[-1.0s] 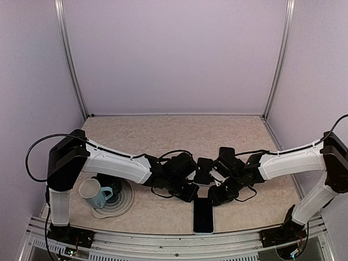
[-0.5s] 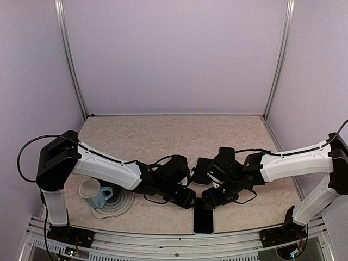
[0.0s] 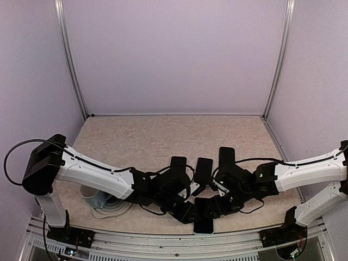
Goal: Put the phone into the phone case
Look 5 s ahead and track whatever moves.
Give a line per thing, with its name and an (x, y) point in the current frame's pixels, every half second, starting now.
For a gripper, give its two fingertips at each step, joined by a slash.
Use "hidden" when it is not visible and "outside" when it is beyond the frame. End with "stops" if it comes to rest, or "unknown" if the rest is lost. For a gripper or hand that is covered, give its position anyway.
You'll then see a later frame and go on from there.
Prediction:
robot's left gripper: (194, 215)/(199, 219) (195, 226)/(196, 226) (201, 226)/(201, 226) (197, 215)/(199, 216) (188, 202)/(193, 204) (193, 203)/(193, 203) (192, 205)/(192, 205) (190, 207)/(194, 208) (192, 208)/(194, 208) (192, 203)/(193, 204) (185, 173)/(192, 174)
robot's right gripper: (205, 215)/(217, 212) (206, 221)/(214, 219) (205, 215)/(212, 214) (208, 206)/(217, 205) (207, 206)/(214, 204) (207, 204)/(214, 202) (206, 204)/(213, 202) (209, 204)/(213, 203) (208, 204)/(212, 203) (207, 197)/(210, 197) (212, 178)/(219, 177)

